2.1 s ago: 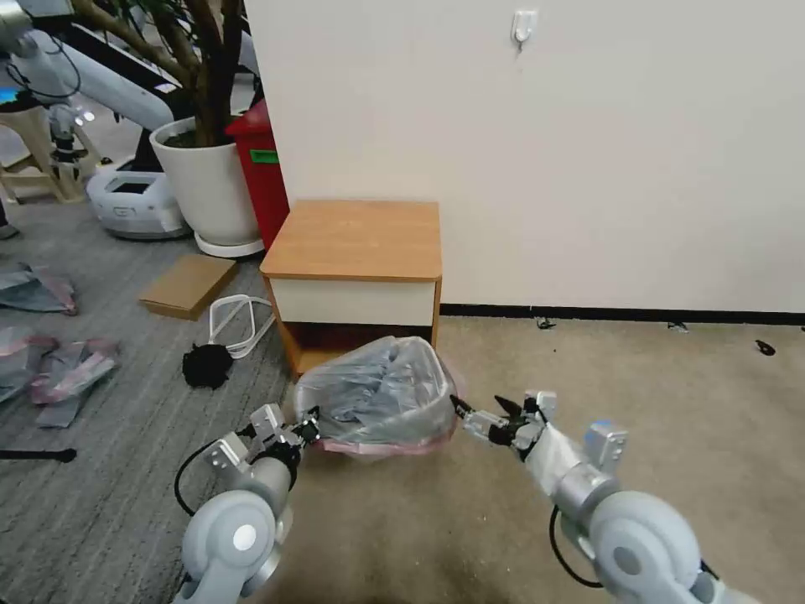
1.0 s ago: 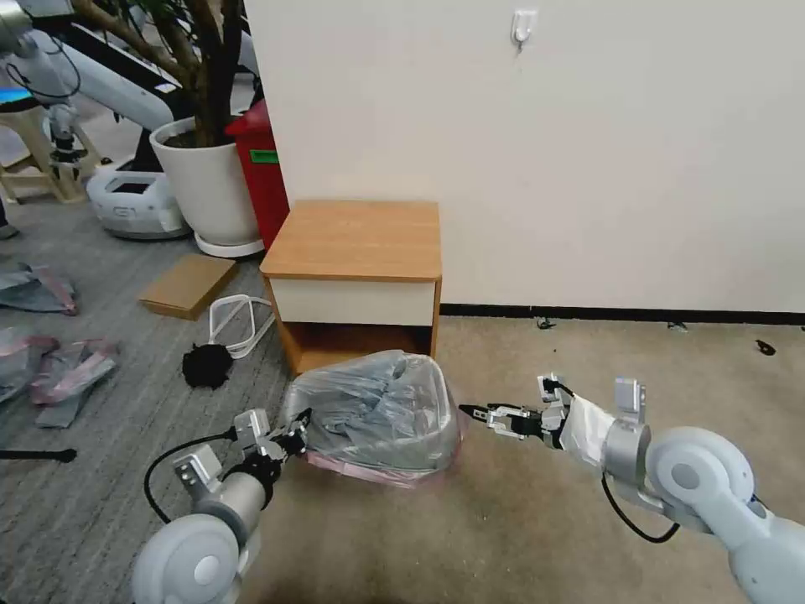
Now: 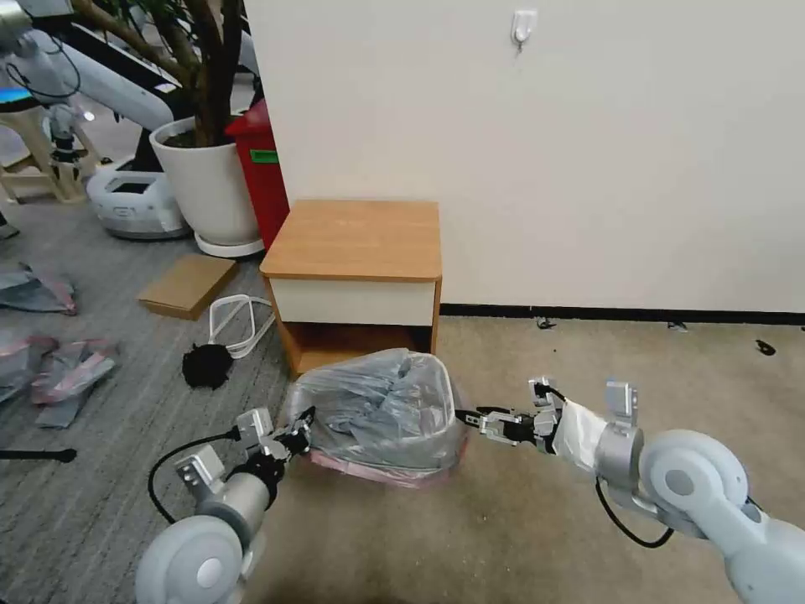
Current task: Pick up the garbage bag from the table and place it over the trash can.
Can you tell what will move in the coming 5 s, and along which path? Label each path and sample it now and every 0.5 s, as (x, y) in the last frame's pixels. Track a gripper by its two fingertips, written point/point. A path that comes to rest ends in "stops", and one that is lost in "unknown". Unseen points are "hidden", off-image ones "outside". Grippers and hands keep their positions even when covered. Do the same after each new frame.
gray plastic garbage bag: (379, 418) (386, 419) (391, 419) (395, 419) (400, 420) (403, 421) (405, 418) (404, 412) (392, 413) (388, 411) (383, 410)
white rectangular trash can: (375, 415) (381, 415) (387, 416) (393, 418) (400, 420) (403, 423) (404, 420) (402, 413) (391, 413) (387, 411) (382, 410)
robot's left gripper: (310, 411)/(313, 410) (315, 410)/(318, 409) (321, 409)/(324, 408) (329, 412)/(331, 411) (337, 414)/(340, 413) (341, 414)/(345, 412) (342, 413)/(345, 411) (340, 412)/(343, 410) (330, 414)/(333, 412) (323, 411)/(326, 410) (316, 404)/(319, 403)
robot's right gripper: (480, 410)/(455, 412) (474, 414)/(461, 416) (466, 417)/(465, 417) (469, 419)/(469, 419) (468, 425)/(468, 425) (464, 430)/(464, 430) (465, 438)/(465, 438) (466, 437)/(466, 437) (471, 430)/(467, 431) (497, 419)/(471, 426) (545, 375)/(501, 387)

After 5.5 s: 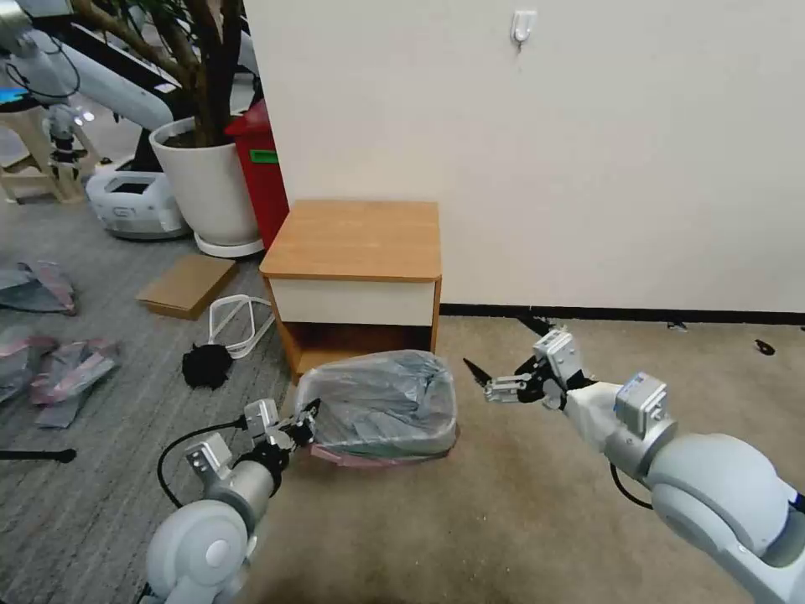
gray plastic garbage bag: (379, 409) (374, 419) (368, 427) (366, 429) (367, 428) (370, 428) stops
white rectangular trash can: (377, 409) (374, 419) (368, 427) (366, 429) (367, 427) (370, 428) stops
robot's right gripper: (516, 319)/(466, 359) (459, 360)/(442, 398) (421, 432)/(421, 434) (369, 421)/(369, 421) (379, 426)/(379, 426) (376, 425)/(376, 425) (376, 426)/(375, 427) (368, 425)/(368, 425) (357, 424)/(357, 424) stops

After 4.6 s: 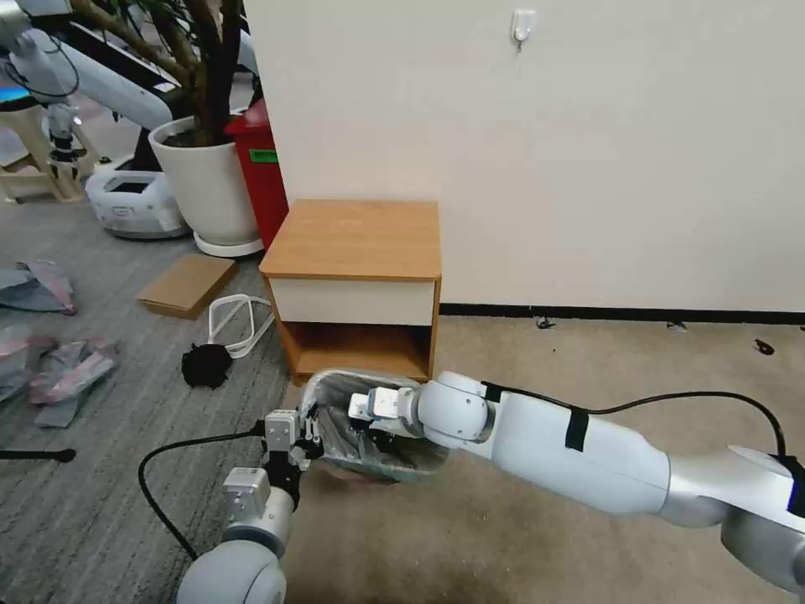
gray plastic garbage bag: (374, 425) (375, 425) (377, 425) (382, 425) (384, 424) (385, 423) (385, 421) (381, 417) (378, 417) (382, 406) (403, 419)
white rectangular trash can: (374, 425) (375, 424) (377, 424) (382, 424) (384, 424) (385, 423) (385, 421) (381, 417) (378, 417) (382, 407) (399, 424)
robot's left gripper: (312, 397)/(316, 397) (313, 396)/(316, 396) (315, 395)/(319, 395) (316, 394)/(320, 393) (318, 392)/(321, 392) (319, 392)/(322, 392) (316, 392)/(320, 391) (312, 393)/(315, 392) (309, 397)/(312, 396) (311, 394)/(314, 393) (332, 406)/(335, 405)
robot's right gripper: (357, 420)/(357, 420) (352, 420)/(352, 421) (356, 420)/(356, 420) (357, 422)/(357, 423) (359, 423)/(359, 423) (361, 423)/(361, 423) (363, 421)/(363, 421) (362, 417)/(362, 417) (366, 407)/(366, 407) (368, 398)/(367, 398) (405, 333)/(405, 333)

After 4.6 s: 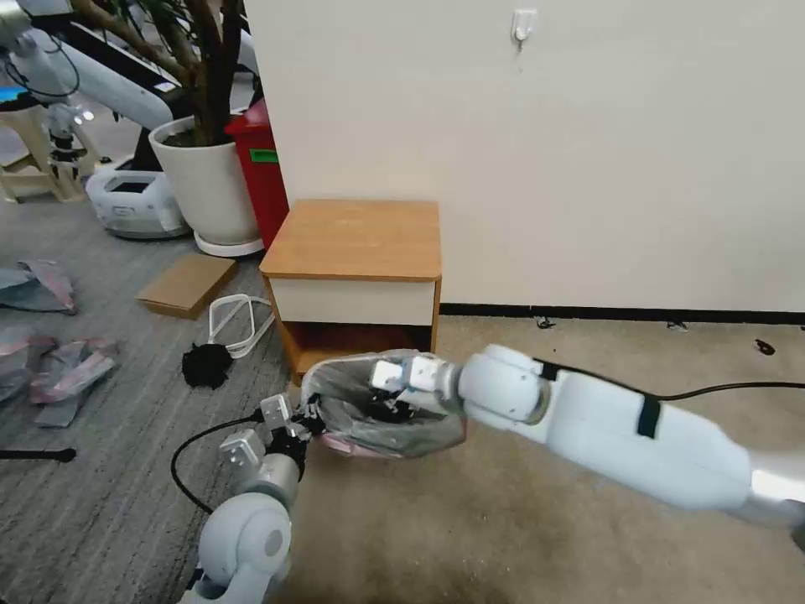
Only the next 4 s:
gray plastic garbage bag: (384, 404) (407, 423) (410, 440) (405, 453) (403, 461) stops
white rectangular trash can: (384, 405) (402, 429) (405, 448) (400, 459) (398, 466) stops
robot's left gripper: (314, 394)/(317, 393) (337, 411)/(340, 409) (341, 430)/(344, 428) (333, 446)/(336, 444) (323, 453)/(341, 446) (309, 460)/(351, 444) (279, 401)/(324, 390) (158, 365)/(234, 362) (192, 411)/(260, 408)
robot's right gripper: (370, 391)/(370, 392) (424, 311)/(424, 311) (491, 260)/(468, 270) (511, 252)/(457, 273) (516, 252)/(459, 274) (520, 252)/(463, 273) (561, 227)/(499, 244) (650, 289)/(574, 305) (580, 374)/(521, 386)

